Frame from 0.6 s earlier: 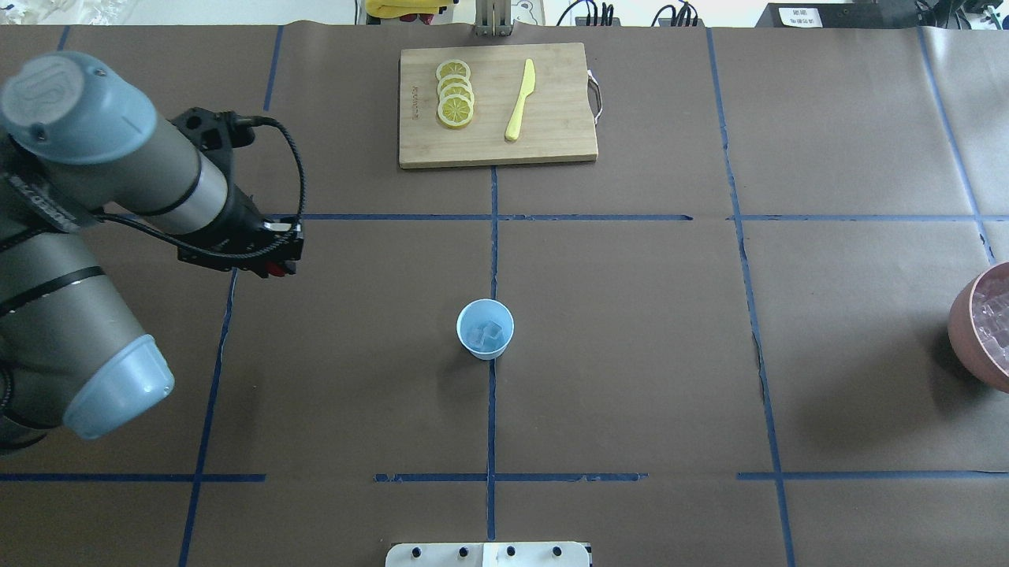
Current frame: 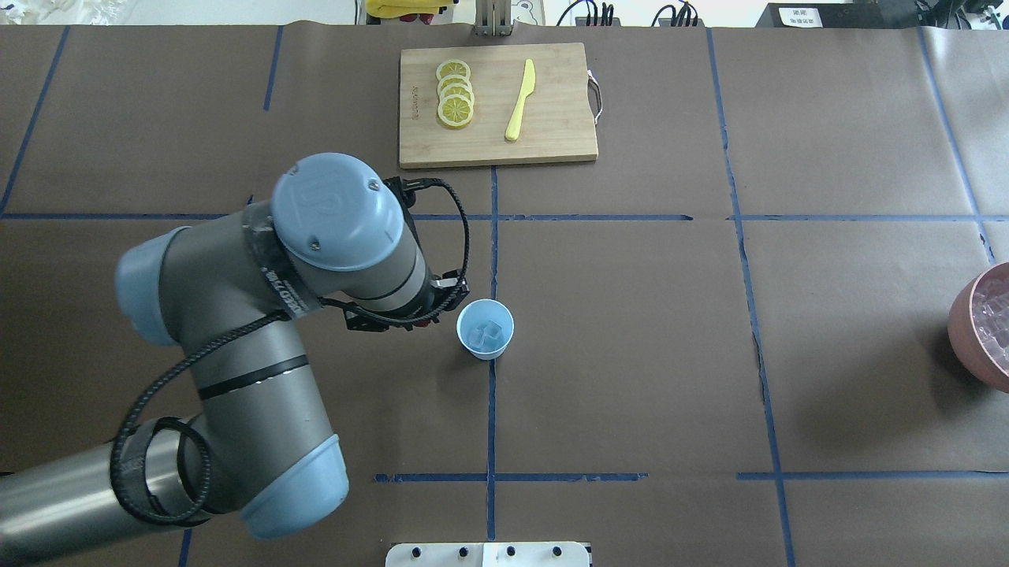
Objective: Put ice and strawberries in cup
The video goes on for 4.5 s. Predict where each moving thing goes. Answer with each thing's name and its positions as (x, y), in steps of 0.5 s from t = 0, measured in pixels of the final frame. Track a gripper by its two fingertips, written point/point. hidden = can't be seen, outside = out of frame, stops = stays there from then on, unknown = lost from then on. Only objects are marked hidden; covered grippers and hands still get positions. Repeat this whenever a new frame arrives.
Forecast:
red strawberry: (427, 317) (449, 326) (471, 336) (487, 343) stops
black robot gripper: (416, 317)/(438, 313) (435, 320)/(465, 314) (454, 323)/(491, 315) (451, 319)/(494, 310) (320, 271)/(362, 274) (173, 221)/(213, 238) outside outside outside outside

